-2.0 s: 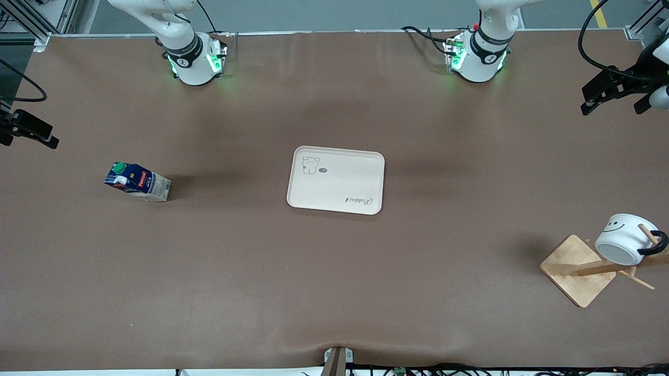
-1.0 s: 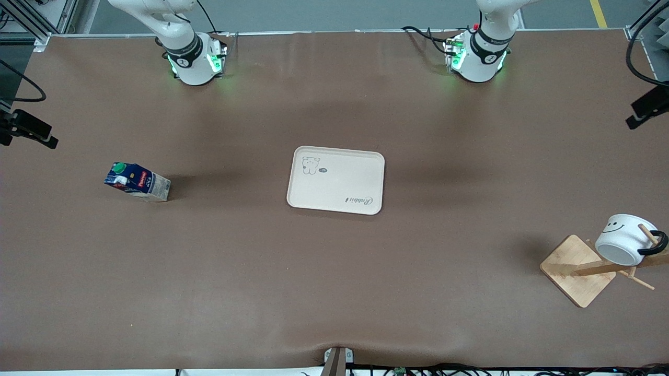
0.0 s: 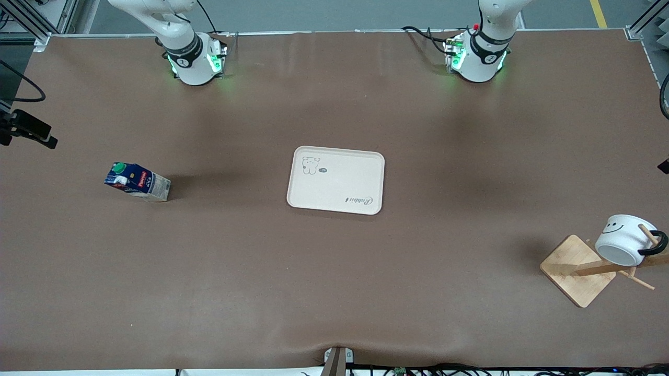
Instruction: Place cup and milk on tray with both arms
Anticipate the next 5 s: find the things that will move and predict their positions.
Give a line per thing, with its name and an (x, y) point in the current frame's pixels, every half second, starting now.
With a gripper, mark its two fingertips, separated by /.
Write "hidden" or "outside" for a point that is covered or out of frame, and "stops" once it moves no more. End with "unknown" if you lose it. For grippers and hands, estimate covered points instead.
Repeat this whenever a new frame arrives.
white smiley mug: (627, 240) (627, 240) (627, 240) (627, 240) (630, 239) (634, 237) (633, 239) (627, 234) (621, 225) (615, 216) (573, 210)
robot's left gripper: (663, 171)/outside (652, 202)/(667, 188) (636, 217)/(656, 209) (627, 227)/(646, 221) (625, 234)/(642, 229) (623, 239)/(626, 238) (621, 240)/(623, 240) (613, 236)/(616, 235) (599, 220)/(602, 220) (596, 213)/(599, 213) (581, 210)/(584, 209)
robot's right gripper: (11, 142)/(54, 145) (11, 142)/(54, 145) (11, 142)/(54, 145) (11, 142)/(54, 145) (11, 142)/(54, 145) (11, 142)/(53, 145) (11, 142)/(53, 145) (11, 142)/(53, 145) (10, 148)/(53, 151) (12, 169)/(54, 172) (15, 182)/(56, 186)

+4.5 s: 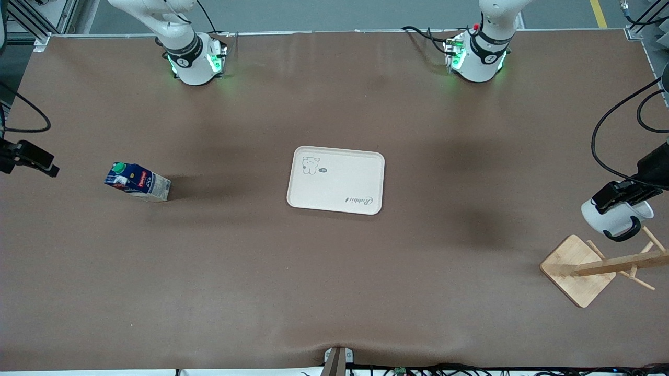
white smiley mug: (615, 216) (573, 210) (532, 203) (470, 192) (403, 176) (376, 166) (368, 165) (367, 168) stops
blue milk carton: (138, 182) (138, 182) (138, 182) (138, 182) (138, 182) (138, 182) (137, 182) (135, 183) (134, 184) (154, 186) (218, 174)
robot's left gripper: (596, 213)/(599, 213) (581, 210)/(584, 209) (526, 203)/(530, 203) (455, 192)/(458, 192) (376, 169)/(380, 168) (359, 169)/(362, 168) (354, 166)/(357, 165) (354, 170)/(359, 168) (337, 184)/(360, 175) (365, 207)/(394, 193) (463, 206)/(501, 195)
robot's right gripper: (12, 169)/(54, 172) (15, 182)/(56, 186) (30, 194)/(70, 197) (54, 206)/(89, 210) (73, 193)/(106, 196) (90, 181)/(121, 184) (99, 175)/(129, 177) (111, 175)/(129, 177) (109, 176)/(124, 177) (122, 183)/(138, 183) (196, 167)/(212, 168)

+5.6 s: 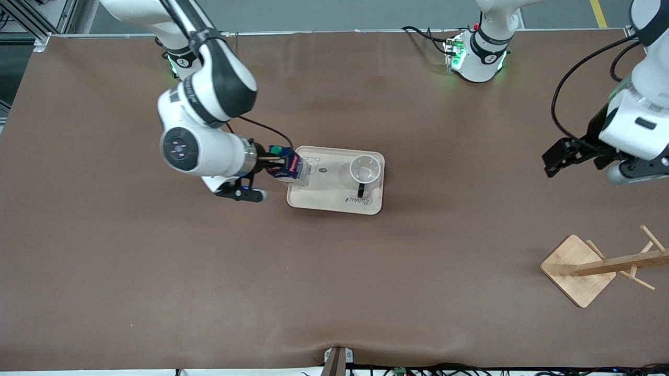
blue milk carton: (287, 166) (297, 169) (304, 172) stops
robot's left gripper: (550, 172)/(595, 165) (595, 141)/(645, 134) (595, 135)/(644, 130) (587, 135)/(634, 131) (584, 138)/(631, 134) (585, 137)/(632, 133) (590, 132)/(636, 125) (591, 128)/(637, 121) (595, 129)/(640, 120) (595, 131)/(640, 122) (583, 130)/(628, 123)
robot's right gripper: (270, 160)/(284, 162) (285, 163)/(300, 165) (285, 167)/(305, 169) (280, 169)/(310, 173) (248, 167)/(281, 174) (213, 160)/(250, 167) (168, 160)/(207, 164) (94, 162)/(135, 160) (42, 166)/(82, 160) (28, 146)/(70, 140) (16, 140)/(61, 134)

